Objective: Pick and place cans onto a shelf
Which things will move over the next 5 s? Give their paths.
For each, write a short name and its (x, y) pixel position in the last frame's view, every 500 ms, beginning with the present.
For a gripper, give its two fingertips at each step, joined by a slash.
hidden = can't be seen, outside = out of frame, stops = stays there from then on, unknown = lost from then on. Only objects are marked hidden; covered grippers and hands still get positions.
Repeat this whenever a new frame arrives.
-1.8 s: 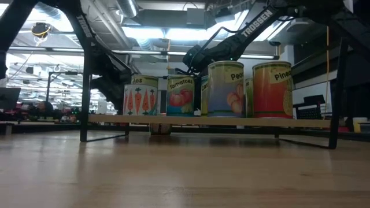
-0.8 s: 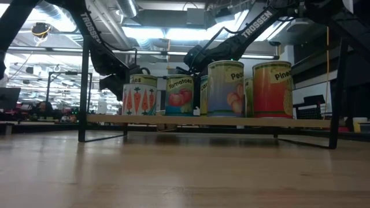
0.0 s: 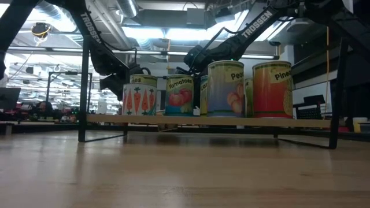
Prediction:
oranges can: (166, 120) (164, 117) (169, 109) (176, 93) (184, 51) (187, 14) (185, 32) (182, 54) (180, 73) (181, 80) (182, 93)
robot's left gripper: (158, 118)/(158, 116) (158, 120)/(159, 118) (158, 120)/(159, 118) (159, 119)/(160, 117) (158, 121)/(158, 119) (159, 100)/(160, 98) (142, 36)/(143, 34) (120, 7)/(119, 3) (119, 3)/outside stops
robot's right gripper: (170, 115)/(170, 113) (170, 114)/(170, 113) (171, 113)/(171, 113) (179, 92)/(179, 91) (197, 50)/(197, 50) (196, 17)/(196, 17) (194, 37)/(194, 37) (189, 54)/(189, 54) (186, 75)/(186, 75) (187, 78)/(187, 79) (187, 89)/(187, 89)

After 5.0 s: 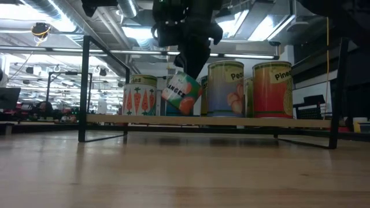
oranges can: (182, 93) (182, 98) (184, 99) (186, 100) stops
robot's left gripper: (119, 3)/outside (119, 3)/outside (119, 4)/(118, 0) outside (97, 17)/(94, 14) (102, 42)/(100, 40) (103, 48)/(100, 46) (103, 48)/(100, 46) (103, 49)/(101, 47) (105, 54)/(103, 52) (105, 54)/(103, 52)
robot's right gripper: (187, 89)/(187, 89) (188, 89)/(187, 90) (185, 89)/(184, 90) (177, 55)/(177, 55) outside outside outside outside outside (312, 8)/(310, 9) (302, 30)/(300, 31)

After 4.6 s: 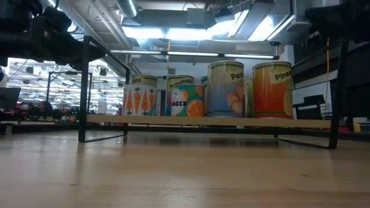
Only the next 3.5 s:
robot's left gripper: (105, 54)/(103, 52) (105, 54)/(103, 52) (105, 54)/(103, 52) (104, 55)/(103, 53) (102, 70)/(100, 69) stops
robot's right gripper: (309, 13)/(307, 14) (298, 33)/(296, 34) (289, 53)/(288, 54) stops

